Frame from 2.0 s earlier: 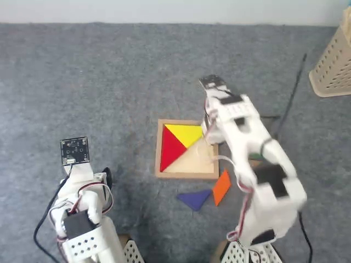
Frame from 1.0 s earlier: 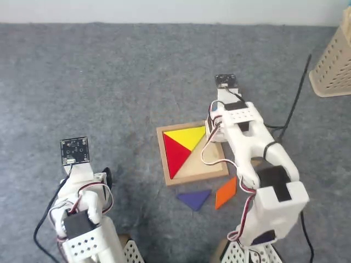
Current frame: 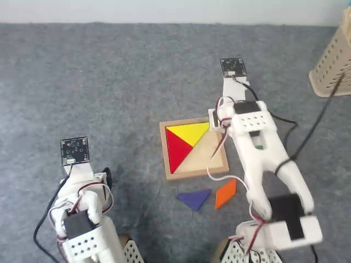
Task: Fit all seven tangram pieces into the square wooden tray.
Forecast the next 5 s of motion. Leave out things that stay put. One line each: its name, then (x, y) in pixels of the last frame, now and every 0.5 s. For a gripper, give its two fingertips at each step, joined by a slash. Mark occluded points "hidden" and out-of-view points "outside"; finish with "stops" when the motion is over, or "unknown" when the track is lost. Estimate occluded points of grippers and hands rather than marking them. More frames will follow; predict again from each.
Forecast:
orange parallelogram: (226, 193) (226, 193) (226, 193) (226, 193) (226, 194) (223, 196) (219, 186) (219, 158) (217, 140) stops
right gripper: (221, 130)/(230, 130) (229, 149)/(240, 146) (232, 169)/(242, 162) (228, 189)/(235, 176) (224, 202)/(229, 186) (221, 204)/(225, 189) (217, 192)/(223, 181) (214, 161)/(225, 154) (211, 139)/(224, 135) (209, 132)/(223, 131) (209, 134)/(222, 133)

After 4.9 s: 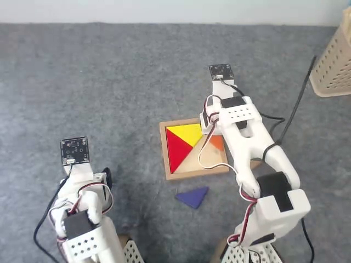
square wooden tray: (193, 147) (193, 147) (193, 147) (193, 147) (193, 148) (193, 151) (193, 154) (193, 156) stops
large yellow triangle: (190, 132) (190, 132) (190, 132) (190, 132) (191, 133) (192, 135) (194, 138) (195, 140) stops
orange parallelogram: (216, 138) (213, 141) (211, 144) (211, 146) (208, 149) (203, 156) (199, 162) (195, 168) (192, 170) (190, 172) (186, 173)
right gripper: (210, 134)/(223, 133) (206, 137)/(220, 135) (205, 139)/(218, 137) (204, 140)/(218, 138) (202, 144)/(215, 140) (198, 154)/(210, 148) (194, 164)/(205, 156) (191, 172)/(201, 162) (192, 175)/(202, 165) (194, 177)/(203, 167) (192, 179)/(202, 169)

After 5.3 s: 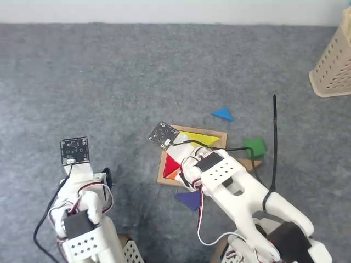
small tan triangle: (250, 164) hidden hidden hidden hidden (250, 164) hidden hidden hidden (235, 155) (207, 149)
right gripper: (191, 180)/(200, 170) (213, 176)/(222, 168) (234, 173)/(245, 165) (242, 172)/(254, 163) (247, 165)/(259, 156) (247, 162)/(259, 153) (245, 169)/(256, 159) (242, 171)/(250, 160) (235, 168)/(243, 160) (228, 154)/(238, 149) (196, 148)/(208, 144)

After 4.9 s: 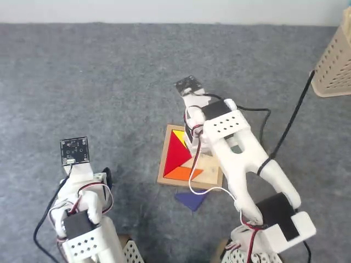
small tan triangle: (207, 149) hidden (177, 152) (177, 152) (185, 155) (189, 160) (191, 161) (194, 162) stops
right gripper: (200, 149)/(212, 145) (182, 145)/(193, 144) (171, 151)/(183, 150) (173, 145)/(188, 140) (180, 155)/(191, 149) (182, 157)/(192, 152) (186, 158)/(195, 153) (191, 158)/(200, 153) (202, 167)/(211, 162) (202, 167)/(211, 162) (210, 165)/(218, 161)

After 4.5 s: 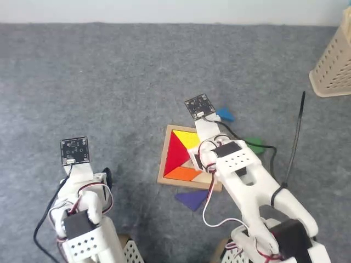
right gripper: (202, 167)/(211, 162) (210, 165)/(218, 161) (217, 163)/(226, 160) (211, 166)/(219, 162) (217, 161)/(225, 159) (212, 173)/(218, 168) (209, 174)/(213, 167) (209, 170)/(212, 163) (205, 159)/(211, 154) (217, 160)/(223, 157) (214, 165)/(220, 162)

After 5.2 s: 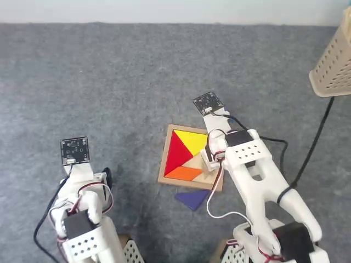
right gripper: (213, 166)/(219, 163) (208, 173)/(214, 169) (207, 174)/(212, 170) (205, 175)/(210, 171) (205, 174)/(211, 170) (210, 167)/(216, 163) (210, 162)/(216, 159) (203, 163)/(209, 159) (197, 164)/(204, 160) (201, 165)/(207, 161) (197, 168)/(203, 164)

